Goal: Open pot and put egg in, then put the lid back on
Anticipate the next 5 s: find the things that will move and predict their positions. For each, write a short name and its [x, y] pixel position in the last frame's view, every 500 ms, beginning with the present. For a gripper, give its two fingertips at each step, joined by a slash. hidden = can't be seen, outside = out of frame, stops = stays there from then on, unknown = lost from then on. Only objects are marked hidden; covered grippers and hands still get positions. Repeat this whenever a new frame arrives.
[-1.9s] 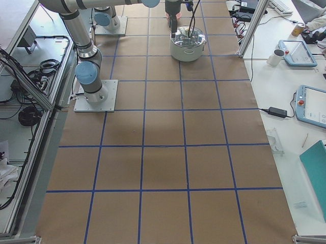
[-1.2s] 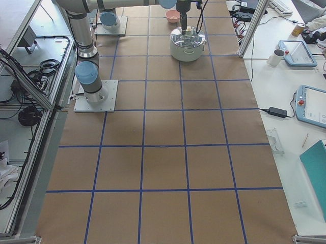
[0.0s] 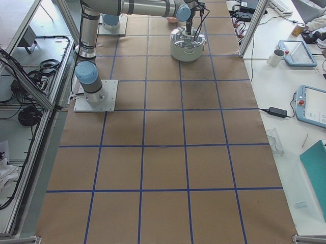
glass pot lid: [188, 37] [188, 37] [188, 37] [188, 36] [188, 36] [188, 35] [190, 43] [192, 50] [194, 57] [194, 60] [193, 62]
robot's left gripper: [178, 9]/[177, 14] [176, 11]/[175, 16] [173, 12]/[172, 17] [173, 13]/[172, 18] [173, 14]/[171, 19] [173, 15]/[172, 20] [173, 16]/[172, 21] [173, 16]/[172, 21] stops
robot's right gripper: [191, 25]/[190, 35] [190, 26]/[189, 35] [190, 28]/[189, 35] [190, 28]/[189, 34] [190, 29]/[189, 34] [191, 27]/[190, 32] [194, 29]/[194, 34] [197, 38]/[197, 43] [197, 47]/[198, 53] [197, 50]/[198, 56] [197, 52]/[198, 58]

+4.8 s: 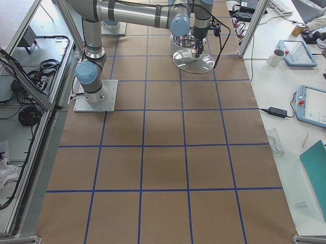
brown egg: hidden hidden hidden hidden [191, 35] [190, 38] [189, 43] [188, 44] [187, 46] [186, 46] hidden
robot's left gripper: [173, 18]/[172, 21] [173, 17]/[173, 19] [174, 9]/[174, 12] [183, 13]/[183, 16] [187, 31]/[187, 33] [188, 40]/[188, 43] [186, 43]/[186, 46] [186, 44]/[185, 47] [186, 42]/[185, 46] [182, 30]/[181, 36] [171, 7]/[170, 14]

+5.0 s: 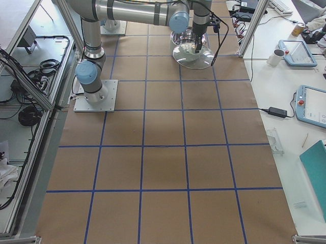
glass pot lid: [194, 56] [192, 45] [190, 36] [188, 33] [188, 34] stops
robot's left gripper: [171, 7]/[170, 14] outside outside stops
robot's right gripper: [197, 46]/[197, 53] [195, 35]/[195, 40] [193, 28]/[192, 33] [191, 26]/[189, 31] [190, 27]/[189, 32] stops

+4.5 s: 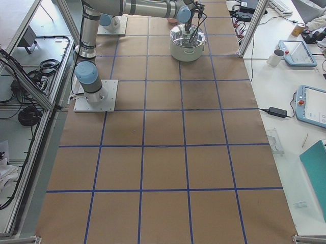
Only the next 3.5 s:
robot's right gripper: [190, 28]/[188, 33] [190, 27]/[188, 34] [191, 25]/[189, 34] [190, 26]/[190, 37] [180, 20]/[181, 32] [177, 18]/[178, 29] [177, 21]/[178, 32] [177, 21]/[178, 32]

